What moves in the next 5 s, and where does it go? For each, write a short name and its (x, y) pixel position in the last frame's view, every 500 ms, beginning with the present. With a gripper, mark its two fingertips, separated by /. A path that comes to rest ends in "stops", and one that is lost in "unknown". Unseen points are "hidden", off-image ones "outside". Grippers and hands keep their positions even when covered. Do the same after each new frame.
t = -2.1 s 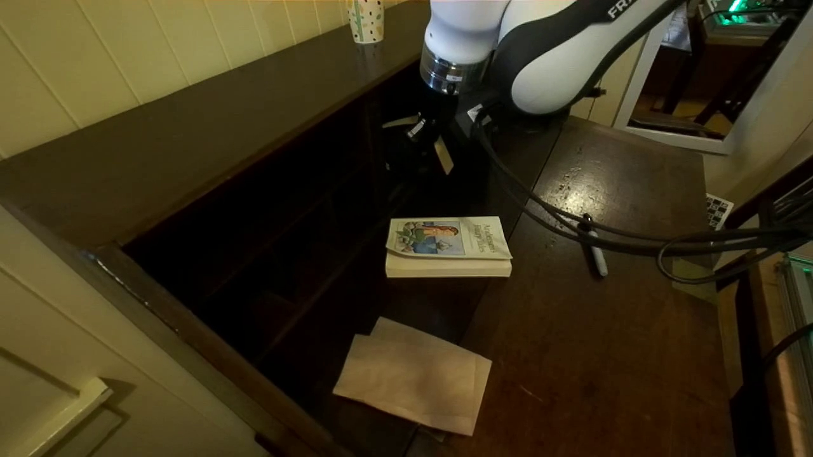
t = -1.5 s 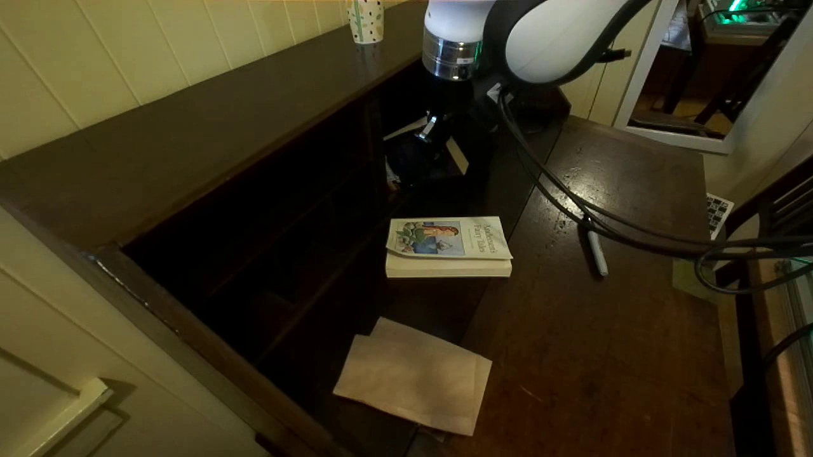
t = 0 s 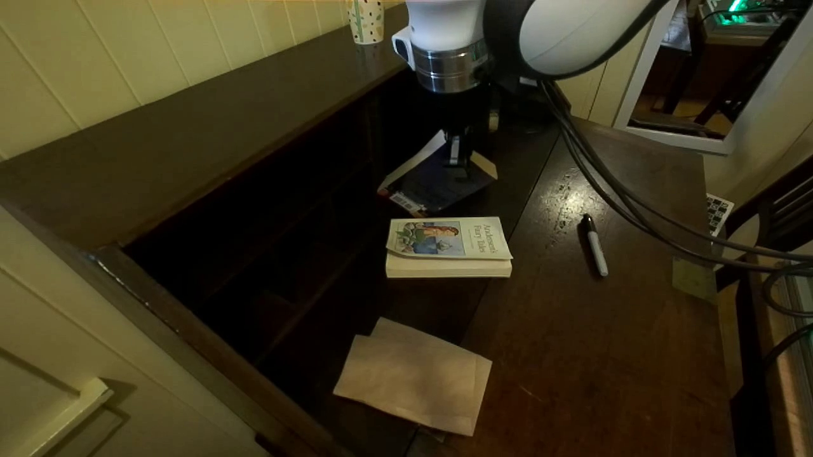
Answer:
dark blue John Grisham paperback: (438, 175) (433, 186) (431, 198) (428, 208) hidden hidden hidden hidden hidden hidden hidden
white fairy tales book: (448, 248) (448, 248) (451, 252) (452, 256) (455, 260) (456, 261) (457, 264) (457, 265) hidden hidden hidden
gripper: (466, 164)/(463, 178) (457, 173)/(458, 189) (455, 189)/(458, 206) (453, 202)/(455, 220) (452, 217)/(451, 235) (451, 222)/(447, 240) (447, 225)/(441, 243) (443, 219)/(437, 238) (450, 218)/(444, 237) (460, 218)/(454, 238) (465, 225)/(459, 245)

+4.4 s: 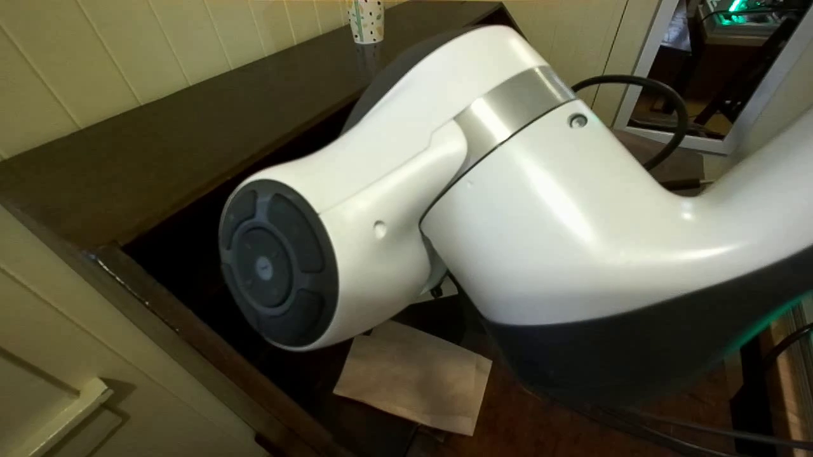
gripper: (459, 218)/(453, 237) (465, 224)/(459, 244) (468, 220)/(457, 257) (471, 209)/(453, 272) (466, 203)/(444, 268) (449, 179)/(418, 232) (441, 172)/(406, 209) (438, 189)/(401, 216) (438, 199)/(408, 217) (447, 163)/(416, 178) (487, 91)/(446, 106)

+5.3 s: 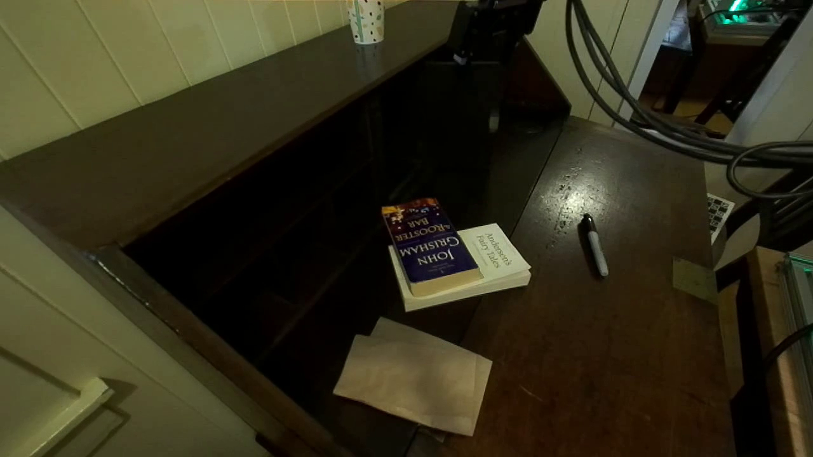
small dark wooden cabinet door: (459, 116) (459, 116) (459, 116) (459, 116) (457, 121) (442, 130) (423, 132) (416, 131) (411, 129) stops
gripper: (503, 60)/(463, 75) (521, 37)/(490, 55) (520, 34)/(497, 52) (499, 61)/(483, 74) (478, 78)/(465, 87) (455, 99)/(444, 109) (427, 108)/(416, 116) (405, 104)/(389, 116) (403, 110)/(383, 122) (426, 87)/(402, 106) (449, 74)/(422, 95)

